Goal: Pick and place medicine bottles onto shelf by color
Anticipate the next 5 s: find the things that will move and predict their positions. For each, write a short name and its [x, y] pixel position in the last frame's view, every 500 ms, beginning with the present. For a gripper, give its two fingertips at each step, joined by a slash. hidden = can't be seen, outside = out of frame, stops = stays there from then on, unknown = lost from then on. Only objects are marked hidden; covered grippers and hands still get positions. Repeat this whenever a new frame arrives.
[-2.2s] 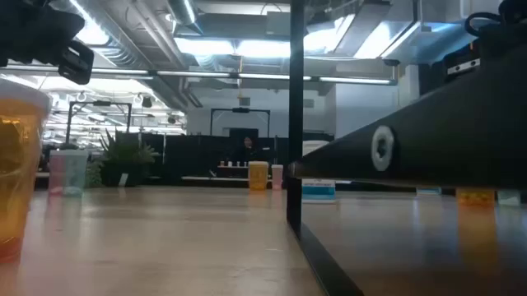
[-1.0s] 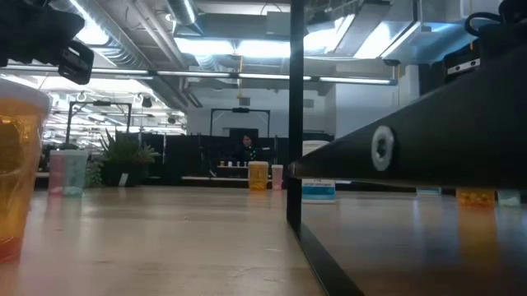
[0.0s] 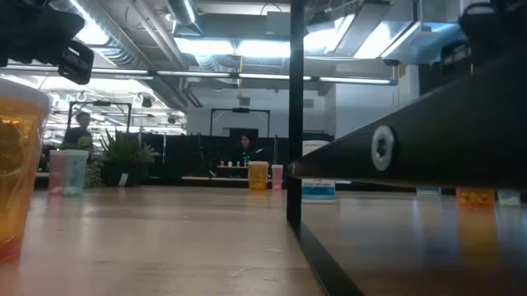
robot's left gripper: [75, 20]/[75, 20] [75, 20]/[75, 20] [75, 20]/[75, 20] [89, 18]/[89, 18] [106, 10]/[106, 10] [123, 7]/[123, 7] [133, 15]/[133, 15] [119, 30]/[119, 30] stops
robot's right gripper: outside outside [408, 15]/[408, 15] [417, 27]/[415, 28] [417, 23]/[407, 35] [413, 34]/[401, 48] [432, 39]/[418, 54] [430, 39]/[416, 53] [430, 38]/[416, 53] [428, 37]/[417, 53] [440, 47]/[428, 63]

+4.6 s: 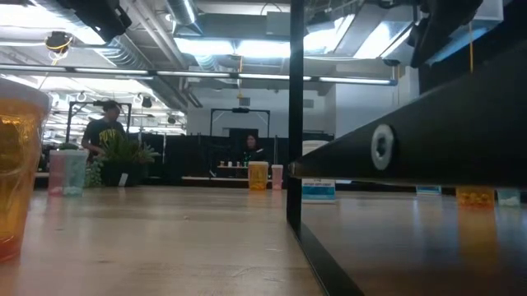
robot's right gripper: [427, 37]/[418, 54] [442, 48]/[429, 66] [455, 54]/[438, 78] [470, 93]/[450, 105] [484, 104]/[458, 116] [488, 134]/[465, 139] [492, 156]/[471, 157] [490, 160]/[474, 161] [481, 159]/[472, 160] [474, 154]/[466, 156] [464, 110]/[455, 116]

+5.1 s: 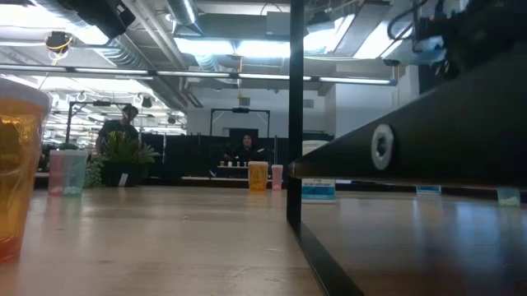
robot's left gripper: [121, 30]/[121, 30] outside outside outside outside outside outside outside outside outside outside
robot's right gripper: [468, 98]/[457, 106] outside outside outside outside stops

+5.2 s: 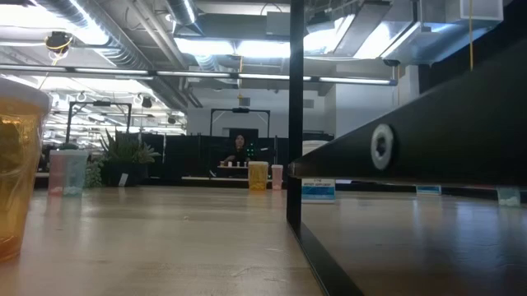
robot's right gripper: outside outside [431, 15]/[403, 31] [337, 50]/[325, 61] [316, 72]/[303, 82] [302, 92]/[298, 100] [310, 108]/[306, 116] [312, 122]/[307, 128] [313, 126]/[308, 132] [315, 147]/[309, 151] [313, 150]/[310, 151]

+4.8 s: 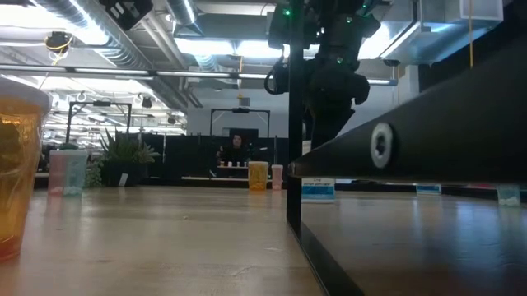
white bottle with blue label: [317, 172] [316, 172] [315, 172] [319, 171] [318, 152] [322, 121] [345, 84] [437, 36] hidden hidden hidden
robot's right gripper: [314, 149]/[310, 151] [314, 150]/[310, 151] [314, 150]/[310, 151] [318, 148]/[313, 150] [309, 127]/[303, 131] [313, 98]/[305, 105] [347, 50]/[335, 60] outside outside outside outside

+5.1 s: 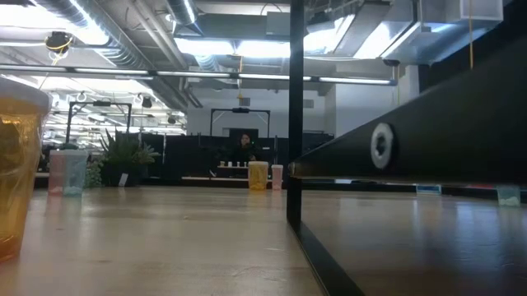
robot's left gripper: outside outside outside outside outside outside outside outside [90, 3]/[90, 3] [97, 32]/[97, 32] [98, 33]/[98, 33]

